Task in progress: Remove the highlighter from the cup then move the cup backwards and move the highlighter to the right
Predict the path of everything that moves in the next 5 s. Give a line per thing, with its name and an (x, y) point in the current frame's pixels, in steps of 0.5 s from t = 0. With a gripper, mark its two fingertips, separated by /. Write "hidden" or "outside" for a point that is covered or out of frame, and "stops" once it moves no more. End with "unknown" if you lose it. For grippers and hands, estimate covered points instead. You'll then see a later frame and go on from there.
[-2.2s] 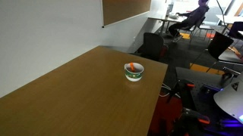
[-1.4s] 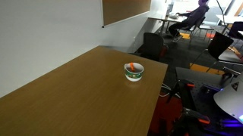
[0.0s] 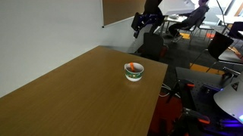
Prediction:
gripper: (149, 34)/(135, 37) (149, 38)/(136, 41) (150, 41)/(137, 46) (146, 48)/(135, 52) (144, 57)/(134, 61) (142, 60)/(133, 64) (140, 63)/(134, 67) (139, 65)/(133, 68) (136, 66)/(130, 69) (135, 66)/(129, 69) (133, 67)/(130, 68)

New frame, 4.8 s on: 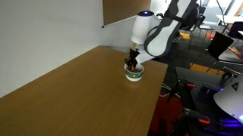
orange highlighter: (133, 70) (134, 70) (134, 68) (130, 63) (127, 59) (127, 66) (126, 73) (125, 81) (122, 92) (119, 102) (116, 108)
gripper: (134, 66)/(130, 68) (132, 67)/(130, 68) (133, 64)/(131, 65) (131, 58)/(129, 59) (126, 51)/(123, 52) (120, 52)/(117, 52) (120, 61)/(117, 63) (122, 74)/(119, 76) (118, 91)/(116, 94) (114, 94)/(111, 96) (113, 96)/(108, 102)

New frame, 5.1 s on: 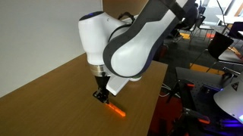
gripper: (113, 96)/(107, 102) (112, 91)/(100, 105) (109, 86)/(95, 98) (119, 74)/(103, 82) (132, 68)/(115, 71) (139, 64)/(123, 63) (141, 57)/(127, 56) (140, 56)/(126, 57) (137, 59)/(124, 60) (135, 65)/(124, 66) (133, 67)/(122, 69)

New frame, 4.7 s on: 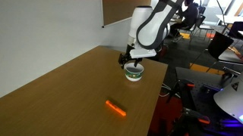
white and green cup: (134, 72) (134, 72) (134, 72) (133, 72) (131, 71) (128, 71) (126, 70) (122, 68) (118, 68) (113, 68) (109, 69)
gripper: (134, 66)/(123, 68) (132, 67)/(121, 69) (129, 69)/(119, 71) (125, 71)/(121, 72) (123, 72)/(122, 72) (122, 71)/(120, 72) (119, 72)/(118, 73) (116, 70)/(115, 70) (112, 71)/(111, 71) (107, 72)/(106, 73) (102, 73)/(101, 74)

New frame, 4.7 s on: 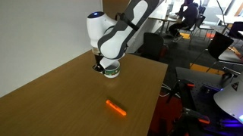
white and green cup: (110, 68) (107, 70) (104, 71) (103, 70) (104, 69) stops
gripper: (105, 72)/(104, 73) (100, 74)/(99, 75) (98, 76)/(98, 77) (100, 75)/(99, 76) (101, 74)/(100, 75) (101, 74)/(101, 75) (101, 71)/(100, 73) (101, 67)/(98, 71) (104, 64)/(100, 70) (111, 63)/(105, 72) (116, 68)/(106, 78)

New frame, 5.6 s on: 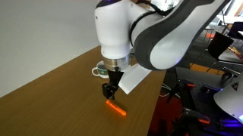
orange highlighter: (116, 108) (116, 108) (116, 108) (116, 108) (116, 108) (115, 109) (116, 105) (119, 97) (123, 90) (126, 80) (128, 74)
gripper: (126, 86)/(113, 98) (122, 97)/(110, 111) (121, 101)/(109, 114) (117, 101)/(107, 112) (115, 101)/(105, 112) (115, 104)/(108, 111) (112, 106)/(110, 109) (114, 99)/(111, 101) (121, 87)/(118, 89) (126, 77)/(123, 78) (128, 69)/(125, 69)

